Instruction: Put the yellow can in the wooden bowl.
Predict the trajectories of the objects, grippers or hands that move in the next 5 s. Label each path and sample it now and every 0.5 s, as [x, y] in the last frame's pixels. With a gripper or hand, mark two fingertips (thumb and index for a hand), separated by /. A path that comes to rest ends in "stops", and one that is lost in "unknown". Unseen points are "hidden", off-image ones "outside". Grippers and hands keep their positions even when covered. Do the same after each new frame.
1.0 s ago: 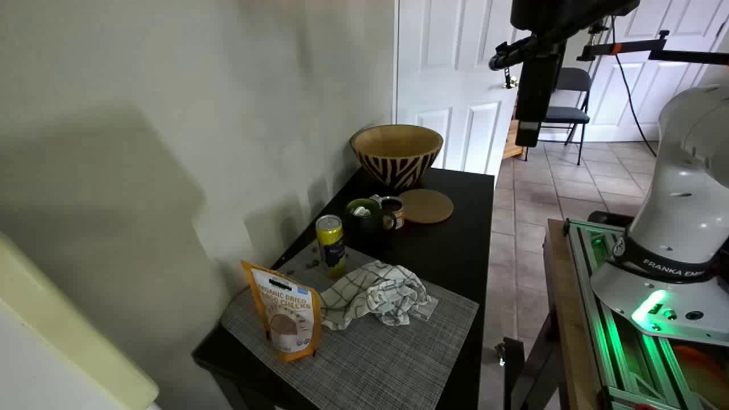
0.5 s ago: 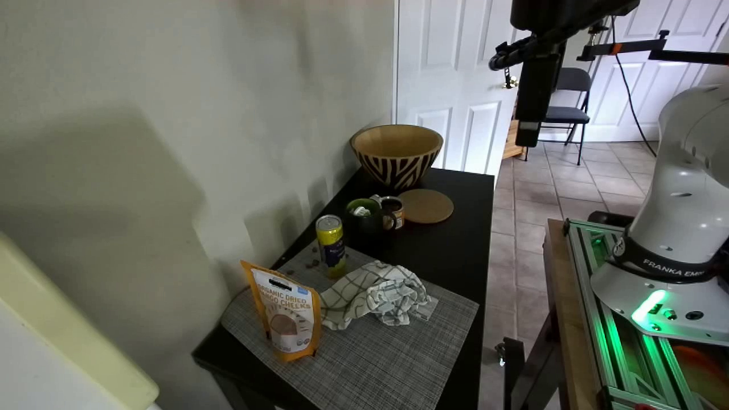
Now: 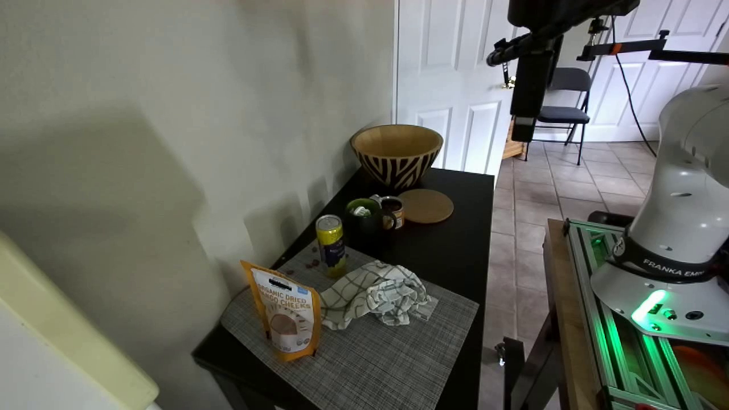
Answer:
gripper: [530, 103]/[519, 138] [493, 86]/[476, 111] [426, 105]/[408, 117] [412, 112]/[392, 123] [390, 140]/[379, 155] [368, 175]/[356, 192] [361, 193]/[348, 210] [343, 206]/[328, 223] [330, 217]/[316, 236] [336, 220]/[326, 237] [335, 223]/[327, 237]

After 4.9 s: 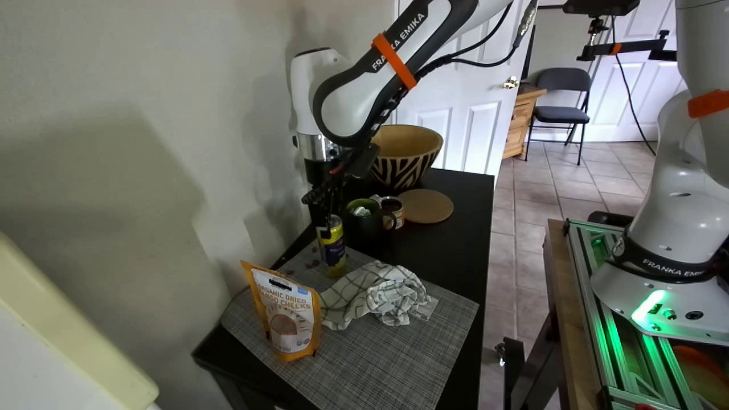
yellow can: [331, 246] [339, 223] [379, 146] [429, 93] [441, 93] [435, 96] [417, 102] [408, 108] [406, 115] [406, 122] [404, 135]
human hand: outside outside outside [679, 13]/[673, 20] outside [655, 66]/[648, 71] [632, 76]/[625, 81] [638, 84]/[630, 90] outside outside outside
gripper: [335, 223]/[328, 237] [340, 198]/[333, 213] [385, 118]/[376, 128] [442, 70]/[427, 75] [452, 74]/[438, 77] [448, 77]/[434, 81] [424, 85]/[410, 89] [412, 92]/[401, 98] [416, 99]/[407, 105] [411, 109]/[401, 114] [409, 116]/[400, 121]

